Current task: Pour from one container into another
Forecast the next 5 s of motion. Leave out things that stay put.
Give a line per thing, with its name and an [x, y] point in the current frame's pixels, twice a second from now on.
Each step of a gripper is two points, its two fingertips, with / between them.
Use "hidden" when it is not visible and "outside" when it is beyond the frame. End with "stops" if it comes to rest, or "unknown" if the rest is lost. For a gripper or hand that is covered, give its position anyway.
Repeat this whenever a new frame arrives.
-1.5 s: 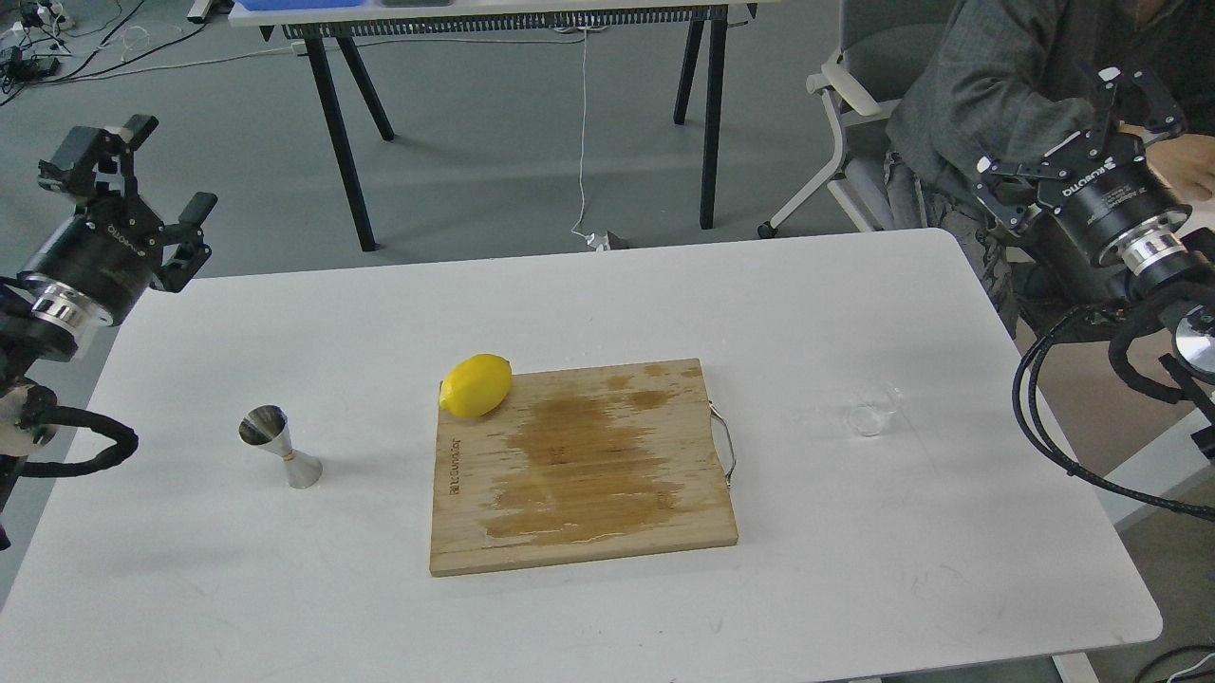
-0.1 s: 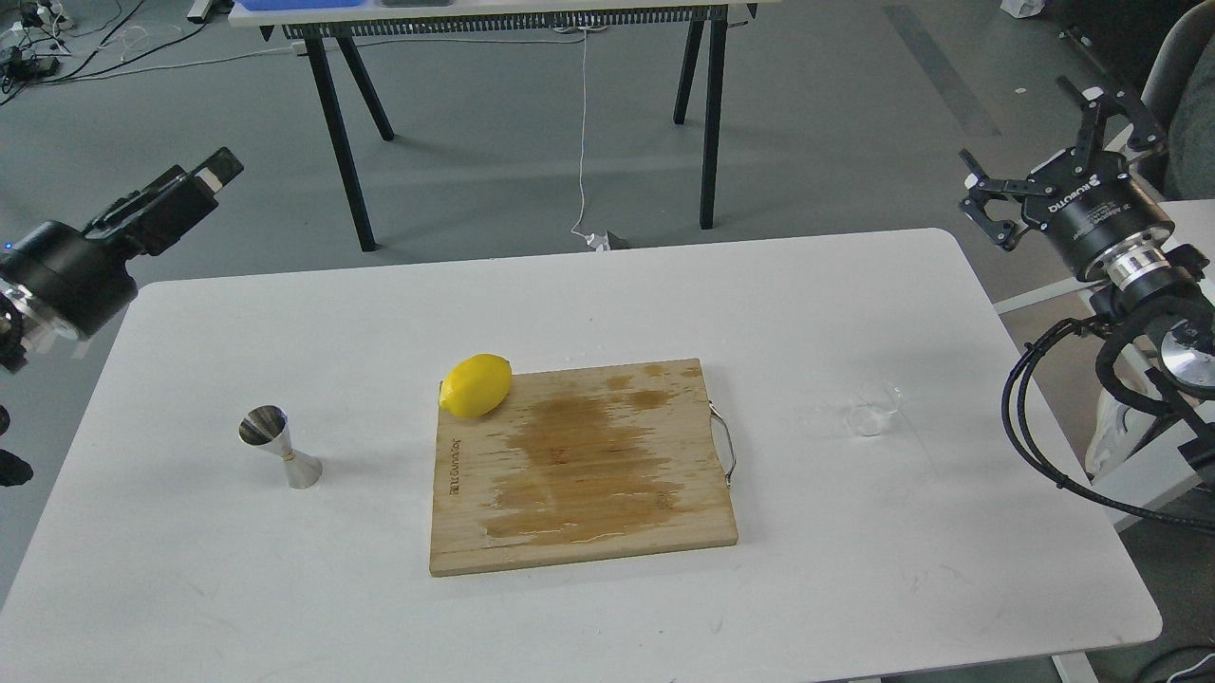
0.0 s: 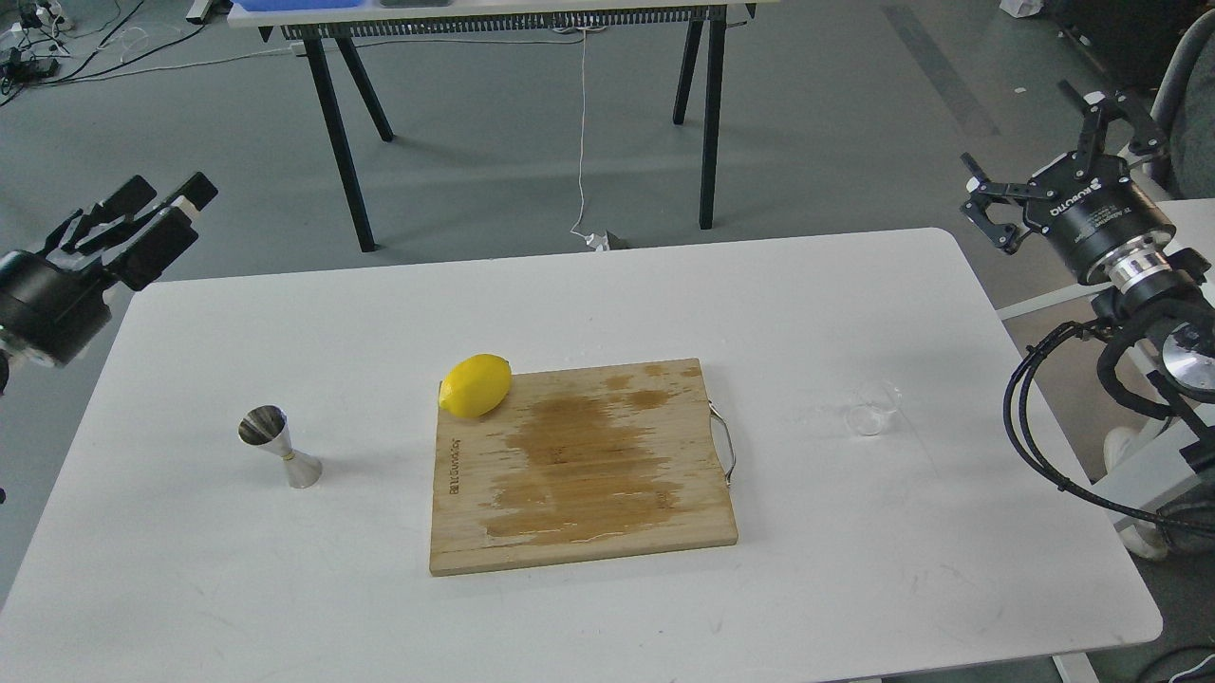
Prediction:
steel jigger: [281, 448] [281, 448] [281, 448] [281, 448] [281, 448] [281, 447] [279, 399] [279, 274] [532, 222] [589, 362] [599, 415]
robot's left gripper: [177, 177]/[109, 173] [173, 428]/[97, 407] [259, 489]/[192, 475] [285, 454]/[219, 443] [325, 451]/[261, 440] [312, 426]/[288, 422] [294, 381]/[291, 381] [281, 263]/[278, 263] [574, 206]/[571, 204] [663, 388]/[660, 385] [622, 402]/[610, 391]
robot's right gripper: [1064, 78]/[974, 142] [1058, 93]/[970, 156] [1056, 95]/[968, 158] [1056, 95]/[968, 158] [1056, 99]/[968, 162] [1056, 105]/[968, 167] [1056, 113]/[969, 174] [1062, 113]/[974, 174] stops

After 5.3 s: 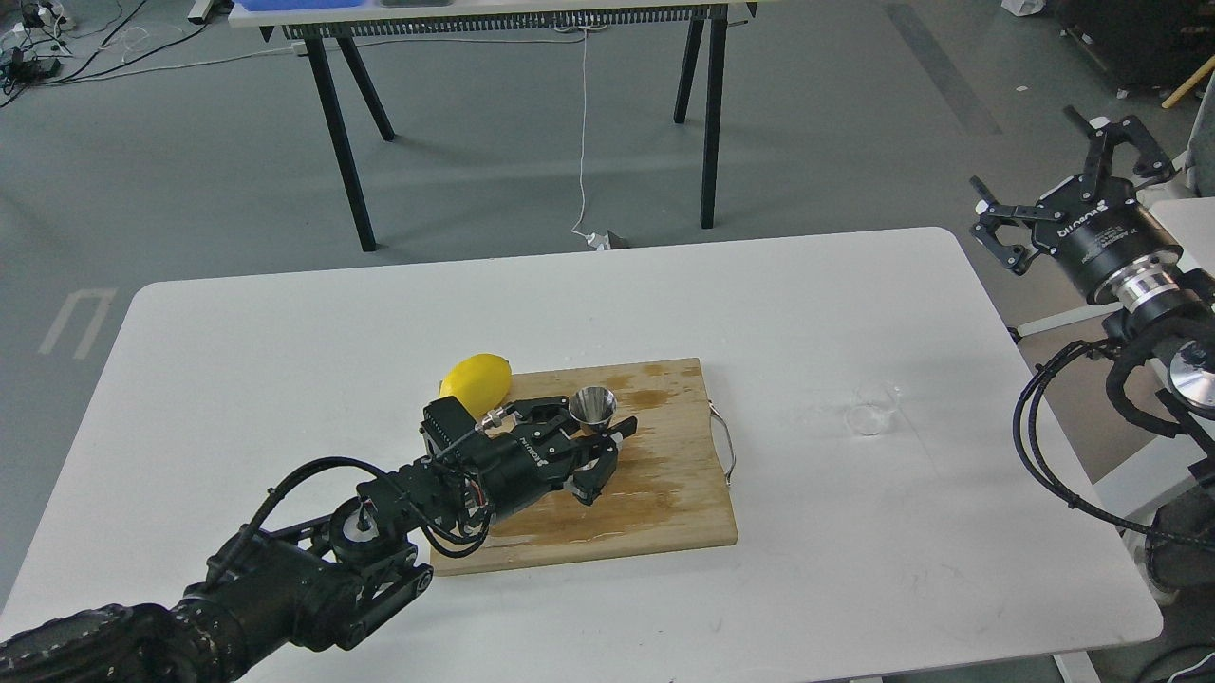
robot's left gripper: [626, 411]/[601, 387] [634, 427]/[587, 380] [633, 441]/[585, 394] [630, 461]/[581, 415] [587, 456]/[539, 412] [417, 391]/[365, 357] [304, 212]/[291, 257] [184, 168]/[210, 235] [213, 178]/[242, 245] [212, 197]/[239, 262] [213, 201]/[240, 266]
robot's right gripper: [1070, 103]/[982, 166] [1070, 103]/[982, 166] [1070, 108]/[982, 170] [1067, 110]/[980, 172] [1065, 109]/[977, 171] [1063, 112]/[976, 174] [1032, 111]/[949, 173] [1068, 48]/[971, 61] [1029, 257]/[951, 264] [963, 338]/[893, 353] [945, 394]/[878, 409]

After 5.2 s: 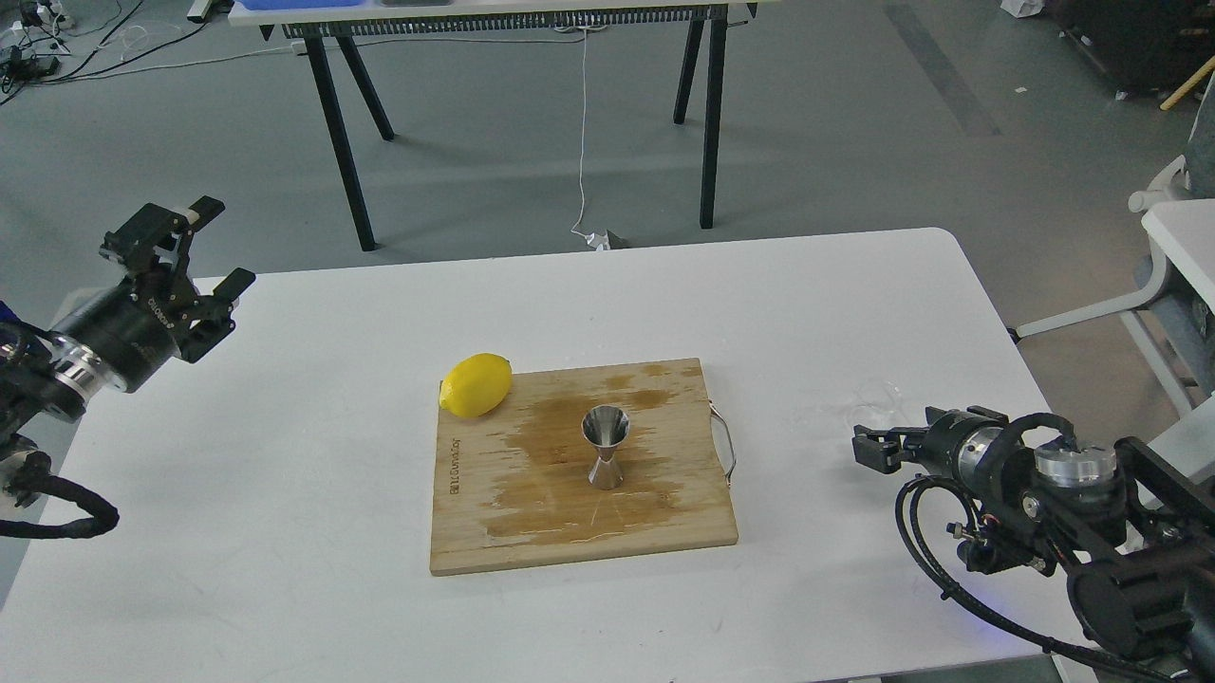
small clear glass cup: [875, 410] [875, 410] [875, 410] [875, 410] [864, 399] [807, 326] [749, 253] [669, 235] [614, 310] [612, 334] [612, 355]
robot's left gripper: [210, 203]/[236, 268] [200, 213]/[225, 278] [212, 215]/[238, 279] [214, 221]/[239, 285] [206, 225]/[231, 289] [200, 228]/[224, 292] [220, 228]/[244, 292] [230, 228]/[254, 291] [243, 230]/[267, 293] stops
robot's right gripper: [926, 402]/[861, 418] [919, 386]/[854, 402] [897, 393]/[839, 407] [898, 380]/[843, 392] [884, 383]/[849, 391] [877, 383]/[850, 390] [794, 241]/[770, 262] [643, 185]/[636, 221] [601, 285]/[614, 317] [595, 308]/[620, 329] [599, 338]/[627, 349]

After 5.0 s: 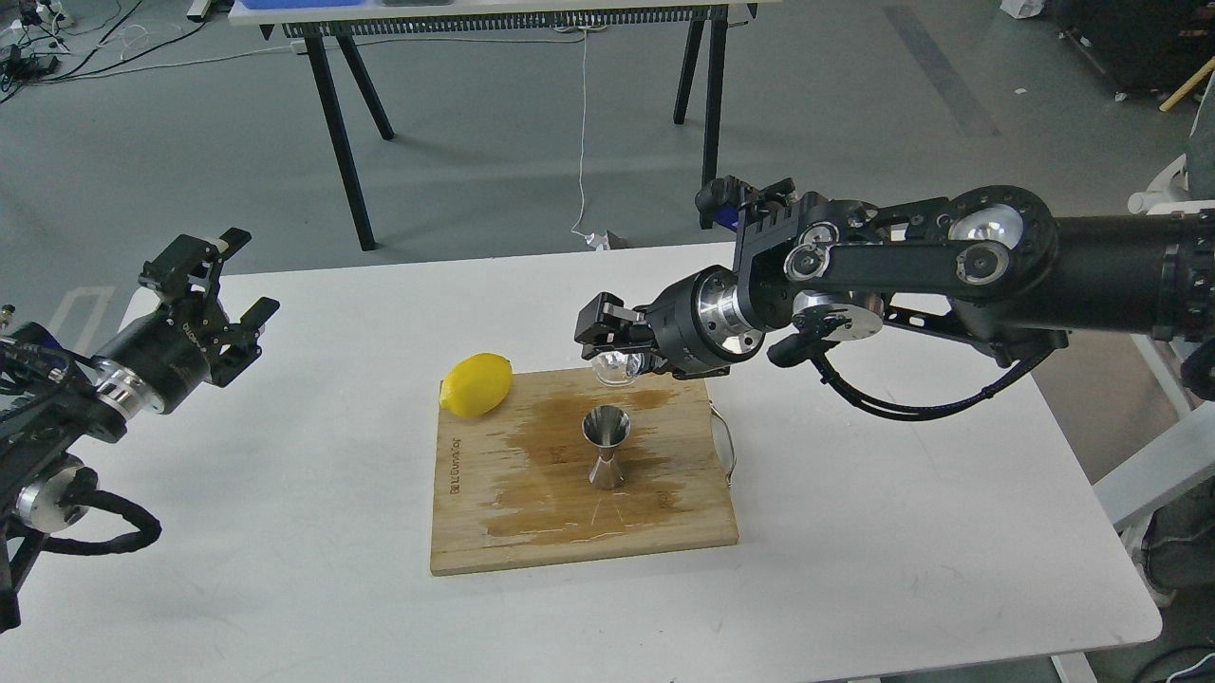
small clear glass cup: [615, 355] [587, 353] [578, 352] [575, 360] [575, 368] [575, 368] [572, 367] [568, 364] [564, 370] [569, 360] [589, 316]
robot's right gripper: [597, 337]/[626, 349] [568, 336]/[595, 343] [571, 345]/[598, 345] [571, 358]/[596, 353] [574, 366]/[597, 358] [575, 367]/[597, 356] [577, 365]/[598, 353] [571, 367]/[590, 353] [566, 376]/[584, 361] [567, 376]/[585, 360] [563, 312]/[584, 315]

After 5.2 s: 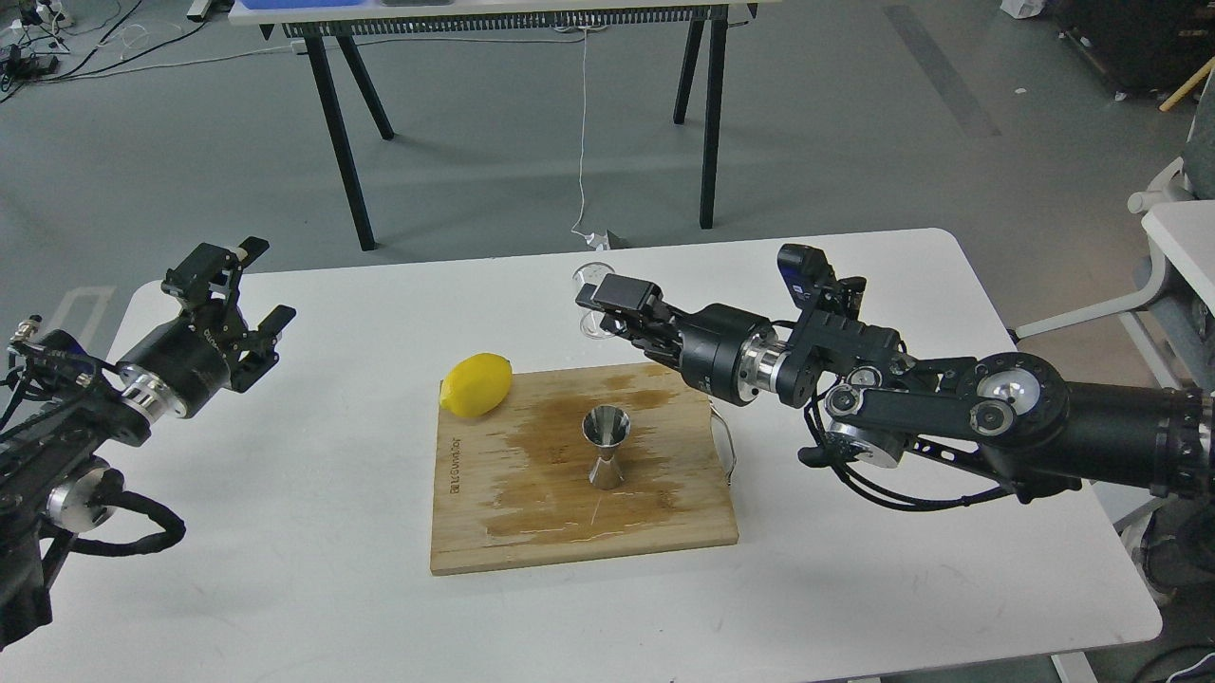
small clear glass cup: [596, 300] [797, 238] [956, 257] [919, 340] [895, 393] [891, 399] [888, 405] stops
robot's right gripper: [583, 291]/[598, 305] [802, 158]/[785, 184] [972, 249]/[943, 256] [924, 341]/[899, 344] [902, 369]/[876, 371] [903, 372]/[873, 375] [904, 377]/[869, 380] [905, 378]/[865, 381] [908, 381]/[861, 386] [920, 381]/[854, 386] [939, 349]/[866, 353]

